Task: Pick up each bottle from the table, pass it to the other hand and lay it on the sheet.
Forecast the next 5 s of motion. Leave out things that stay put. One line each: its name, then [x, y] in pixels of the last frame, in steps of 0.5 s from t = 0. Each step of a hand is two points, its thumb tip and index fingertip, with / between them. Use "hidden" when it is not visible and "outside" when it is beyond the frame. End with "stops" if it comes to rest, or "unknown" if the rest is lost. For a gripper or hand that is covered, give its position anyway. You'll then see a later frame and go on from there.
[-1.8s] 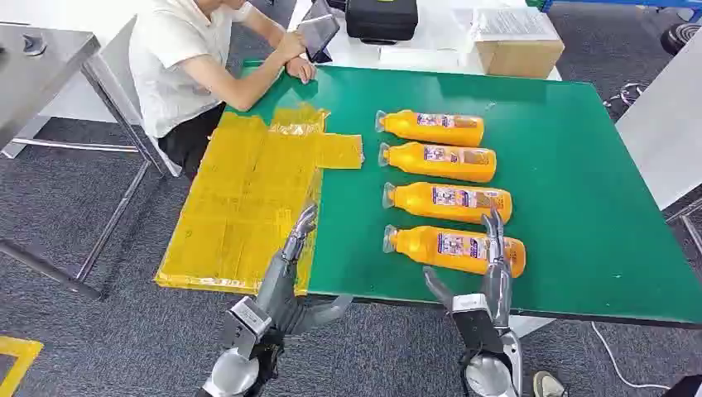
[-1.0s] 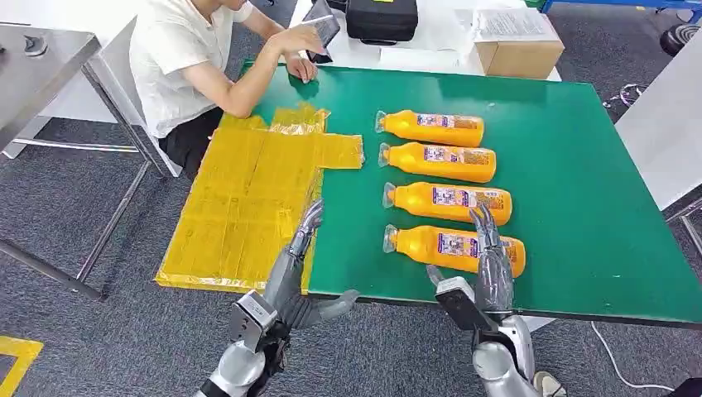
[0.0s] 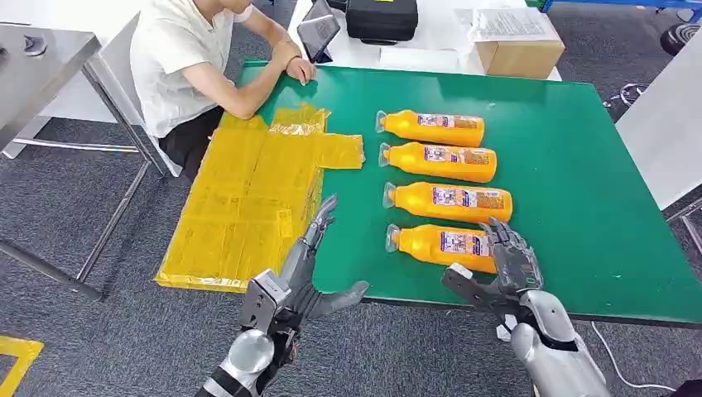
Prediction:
orange detergent bottle: [461, 248] [461, 247] [467, 241] [454, 241] [427, 231] [414, 217] [376, 221] [296, 246] [291, 245] [271, 238] [220, 200]
left robot hand: [367, 284]/[336, 195] [367, 284]/[336, 195] [370, 283]/[338, 194] [359, 262]/[324, 188] [350, 266]/[323, 209] [342, 271]/[322, 224] [338, 270]/[319, 216] [335, 263]/[314, 196] [329, 261]/[321, 213] [309, 252]/[293, 211] [253, 210]/[200, 190]
right robot hand: [458, 267]/[482, 223] [467, 268]/[489, 225] [477, 268]/[499, 229] [474, 270]/[488, 236] [456, 266]/[463, 226] [440, 258]/[454, 214] [398, 266]/[419, 216] [331, 293]/[341, 234] [327, 292]/[335, 231] [319, 315]/[333, 232] [344, 318]/[370, 247]
bystander's human hand: outside outside outside outside outside outside outside outside outside [693, 178]/[679, 193] [684, 137]/[675, 161]

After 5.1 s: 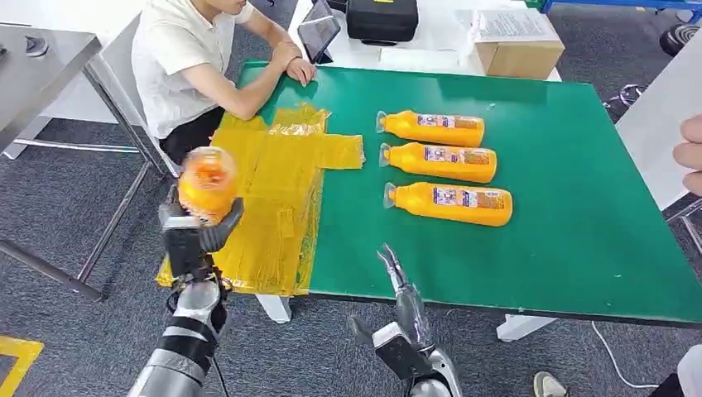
orange detergent bottle: [208, 191] [251, 222] [266, 229] [274, 234] [274, 234] [274, 234] [274, 234] [274, 234] [269, 168] [276, 106] [276, 106]
orange detergent bottle: [451, 203] [451, 203] [451, 203] [451, 203] [453, 209] [457, 242] [454, 252] [452, 248] [452, 241] stops
left robot hand: [240, 200]/[178, 184] [267, 239]/[256, 196] [285, 253]/[282, 198] [302, 263]/[304, 202] [316, 259]/[307, 191] [310, 227]/[261, 147] [344, 240]/[290, 155] [361, 246]/[310, 158] [368, 247]/[319, 157] [370, 247]/[323, 159] [375, 246]/[328, 156]
right robot hand: [351, 318]/[380, 251] [380, 304]/[385, 246] [380, 301]/[395, 244] [373, 301]/[403, 242] [364, 304]/[406, 242] [365, 309]/[401, 249] [437, 294]/[447, 239] [474, 275]/[478, 219] [482, 267]/[493, 211] [479, 266]/[495, 215] [473, 266]/[485, 220]
human hand on the left: [297, 52]/[299, 59] [295, 52]/[297, 59] [296, 52]/[299, 59] [320, 75]/[324, 85] [372, 147]/[373, 166] [397, 218]/[389, 244] [396, 220]/[378, 253] [332, 218]/[325, 241] [300, 163]/[291, 186] [312, 110]/[299, 123] [325, 141]/[321, 151]

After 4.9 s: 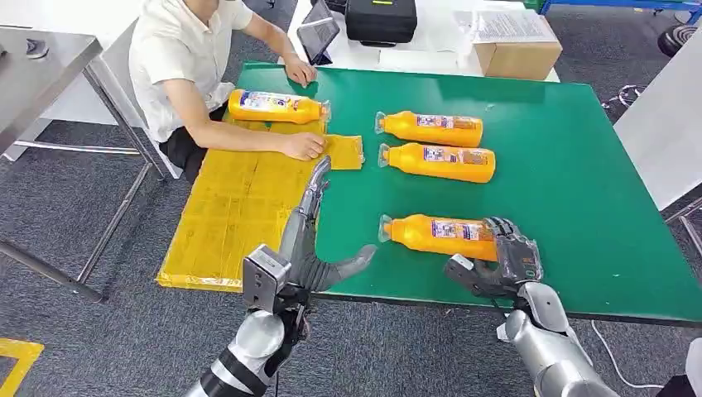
orange detergent bottle: [452, 237] [450, 237] [434, 222] [393, 239] [352, 256] [311, 273] [310, 267] [282, 248] [254, 229] [273, 235] [292, 241]
orange detergent bottle: [441, 161] [441, 161] [441, 161] [441, 161] [441, 161] [441, 161] [444, 226] [448, 243] stops
left robot hand: [375, 247]/[328, 157] [374, 245]/[326, 155] [327, 241]/[271, 179] [332, 258]/[283, 192] [338, 276]/[294, 206] [343, 293]/[306, 219] [327, 283]/[310, 229] [297, 258]/[283, 215] [274, 253]/[252, 197] [282, 256]/[277, 206] [289, 260]/[296, 211]
right robot hand: [474, 265]/[486, 219] [469, 267]/[483, 222] [454, 259]/[475, 218] [417, 277]/[435, 231] [380, 295]/[395, 245] [342, 313]/[355, 258] [327, 331]/[346, 254] [341, 331]/[349, 260] [493, 279]/[536, 215] [502, 293]/[558, 222] [508, 304]/[573, 227]
human hand on the left: [325, 141]/[321, 151] [325, 141]/[321, 151] [327, 141]/[324, 151] [348, 141]/[345, 153] [369, 141]/[367, 155] [389, 140]/[388, 157] [392, 217]/[385, 234] [372, 188]/[371, 198] [362, 146]/[367, 159] stops

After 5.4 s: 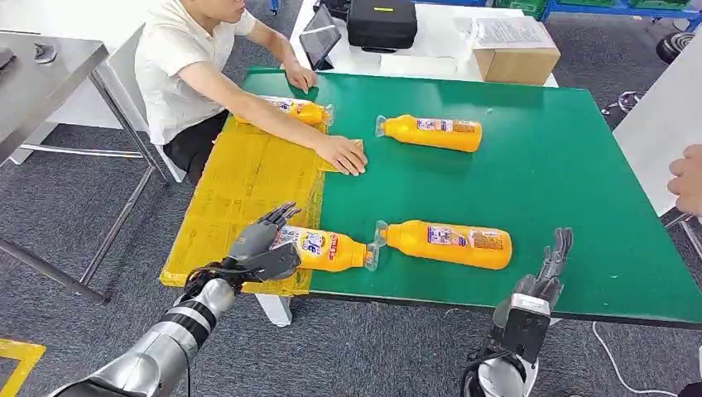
orange detergent bottle: [306, 249] [306, 249] [306, 249] [296, 210] [284, 162] [282, 140] [289, 146] [283, 135] [279, 128] stops
orange detergent bottle: [448, 243] [448, 243] [448, 243] [448, 243] [449, 243] [450, 243] [450, 243] [450, 241] [449, 237] [445, 234] [438, 232]
left robot hand: [294, 269]/[294, 203] [307, 272]/[301, 200] [321, 275]/[309, 197] [351, 281]/[332, 197] [384, 288]/[358, 197] [406, 289]/[375, 194] [409, 287]/[378, 191] [416, 295]/[391, 199] [418, 299]/[398, 204] [412, 292]/[388, 199] [403, 279]/[370, 188]
right robot hand: [502, 305]/[559, 229] [508, 294]/[556, 231] [514, 283]/[553, 232] [506, 279]/[534, 228] [494, 276]/[510, 223] [476, 275]/[483, 220] [461, 276]/[467, 220] [460, 267]/[470, 211] [462, 261]/[475, 207] [461, 263]/[473, 213] [457, 267]/[465, 223]
human hand on the left: [361, 149]/[366, 162] [324, 176]/[315, 189] [286, 203]/[264, 216] [263, 174]/[248, 188] [243, 132]/[241, 145] [240, 147]/[242, 158] [252, 151]/[262, 163] [247, 116]/[264, 125] [256, 146]/[266, 154] [267, 181]/[270, 190] [267, 182]/[269, 192]

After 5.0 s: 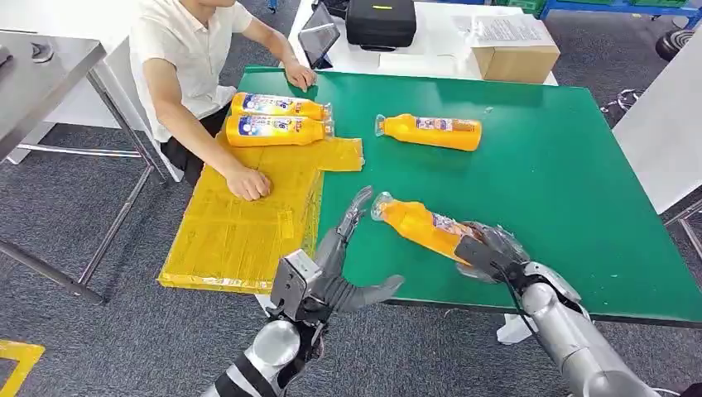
orange detergent bottle: [438, 232] [411, 252] [384, 271] [362, 273] [342, 264] [325, 259] [314, 257] [236, 224] [282, 237] [271, 218] [272, 226]
left robot hand: [403, 279]/[370, 188] [381, 286]/[347, 203] [359, 294]/[324, 219] [362, 290]/[330, 213] [364, 285]/[337, 212] [357, 281]/[334, 220] [347, 275]/[325, 229] [278, 227]/[228, 202] [287, 252]/[290, 213] [279, 237]/[279, 195] [275, 250]/[274, 190]
right robot hand: [457, 267]/[465, 223] [429, 289]/[438, 241] [401, 312]/[411, 260] [376, 318]/[388, 264] [353, 315]/[368, 260] [339, 317]/[351, 250] [331, 326]/[336, 239] [333, 349]/[332, 267] [313, 331]/[327, 250] [318, 307]/[352, 228] [319, 304]/[354, 226]
human hand on the left: [267, 182]/[269, 192] [267, 181]/[270, 191] [268, 180]/[271, 190] [268, 180]/[271, 189] [268, 180]/[271, 190] [267, 179]/[270, 189] [267, 179]/[269, 189] [271, 180]/[274, 190] [376, 106]/[373, 122] [403, 113]/[388, 133] [398, 115]/[385, 136]
bystander's human hand: outside outside outside outside outside outside outside outside [691, 184]/[692, 209] [659, 160]/[648, 180] [673, 155]/[660, 174]

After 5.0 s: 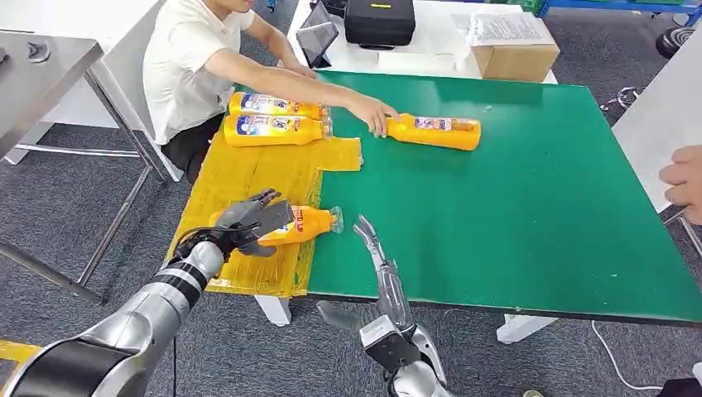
orange detergent bottle: [272, 226] [272, 226] [272, 226] [272, 226] [263, 158] stops
orange detergent bottle: [430, 130] [437, 226] [442, 247] [444, 245] [444, 245] [444, 245] [444, 242] [443, 238] [443, 239] [443, 233] [443, 226]
left robot hand: [275, 250]/[274, 190] [275, 250]/[274, 190] [275, 251]/[275, 191] [319, 219]/[282, 151] [309, 220]/[261, 162] [351, 277]/[311, 211] [369, 281]/[330, 210] [380, 280]/[343, 208] [385, 285]/[351, 214] [383, 282]/[347, 212] [379, 277]/[340, 208]
right robot hand: [319, 304]/[354, 226] [319, 303]/[354, 226] [320, 302]/[358, 224] [336, 303]/[375, 224] [392, 288]/[417, 229] [490, 272]/[522, 217] [484, 267]/[508, 208] [467, 267]/[480, 206] [462, 269]/[471, 211] [461, 266]/[472, 214] [462, 261]/[476, 216]
human hand on the left: [398, 115]/[385, 136] [389, 206]/[378, 223] [392, 220]/[384, 231] [307, 211]/[297, 227] [294, 145]/[296, 166] [318, 103]/[317, 122] [348, 70]/[347, 82] stops

